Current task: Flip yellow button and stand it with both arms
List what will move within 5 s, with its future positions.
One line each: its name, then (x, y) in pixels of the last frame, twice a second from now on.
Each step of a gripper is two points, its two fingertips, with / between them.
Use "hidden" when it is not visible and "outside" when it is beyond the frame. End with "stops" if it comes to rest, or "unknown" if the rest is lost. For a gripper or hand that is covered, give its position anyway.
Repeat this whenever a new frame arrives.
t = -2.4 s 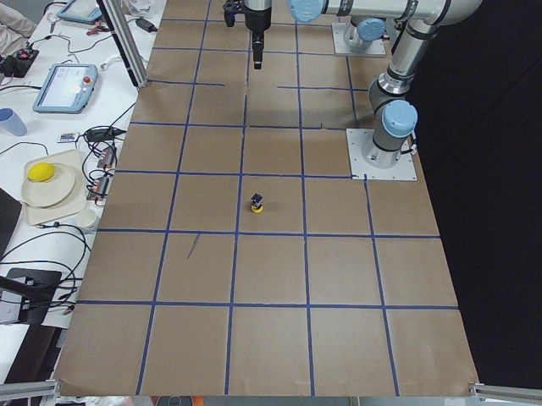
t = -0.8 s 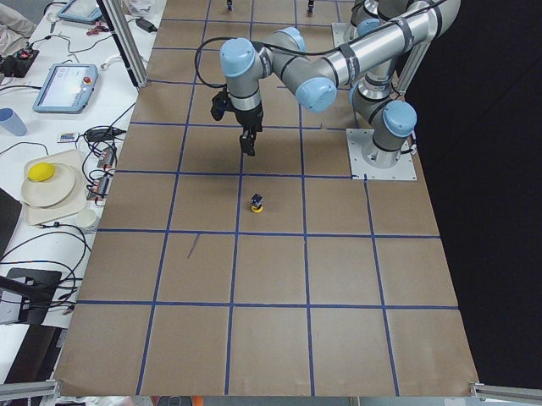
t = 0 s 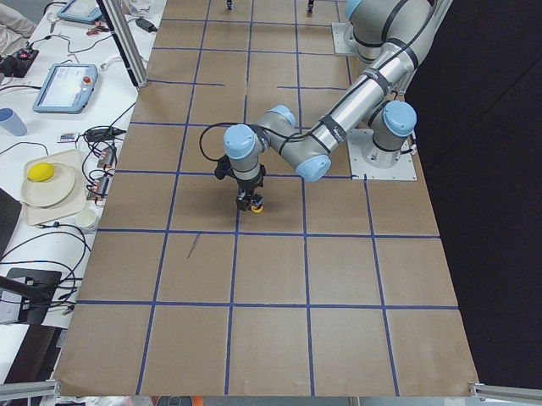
yellow push button with black body: (257, 203) (257, 203) (257, 203) (257, 204) (257, 204) (253, 189) (249, 170) (246, 157) hidden hidden hidden
robot's left gripper: (250, 208)/(260, 187) (250, 208)/(263, 188) (250, 209)/(263, 190) (252, 210)/(265, 192) (253, 210)/(265, 193) (256, 207)/(262, 198) (248, 183)/(255, 175) (249, 144)/(255, 135) (253, 94)/(258, 84) (253, 49)/(255, 37) (253, 11)/outside

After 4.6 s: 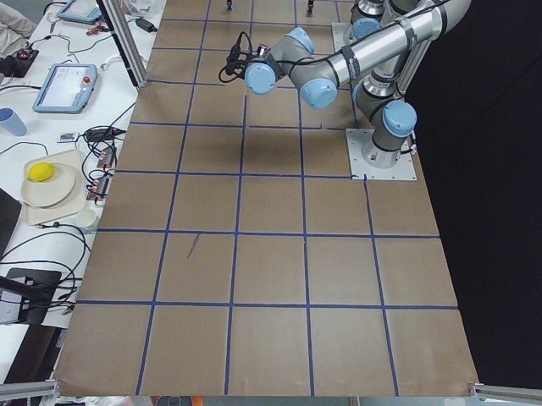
robot's left gripper: (252, 41)/(254, 29) (254, 4)/outside outside outside outside outside outside (262, 12)/outside (258, 55)/(257, 29) (250, 75)/(252, 53) (252, 69)/(253, 52)

